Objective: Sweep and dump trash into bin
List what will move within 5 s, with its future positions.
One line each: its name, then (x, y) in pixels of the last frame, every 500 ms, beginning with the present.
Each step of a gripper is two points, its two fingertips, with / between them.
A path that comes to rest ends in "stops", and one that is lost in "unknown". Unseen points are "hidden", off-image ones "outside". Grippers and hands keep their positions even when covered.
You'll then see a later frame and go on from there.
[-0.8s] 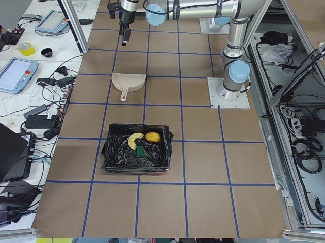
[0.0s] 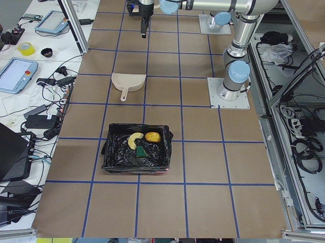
robot's left gripper: (144, 38)/(146, 29) (146, 40)/(149, 31) (147, 41)/(150, 32) (147, 43)/(150, 33) (137, 43)/(138, 33) (123, 52)/(119, 39) (118, 79)/(115, 65) (122, 109)/(122, 94) (124, 126)/(126, 111) (125, 136)/(127, 120) (122, 127)/(122, 112)

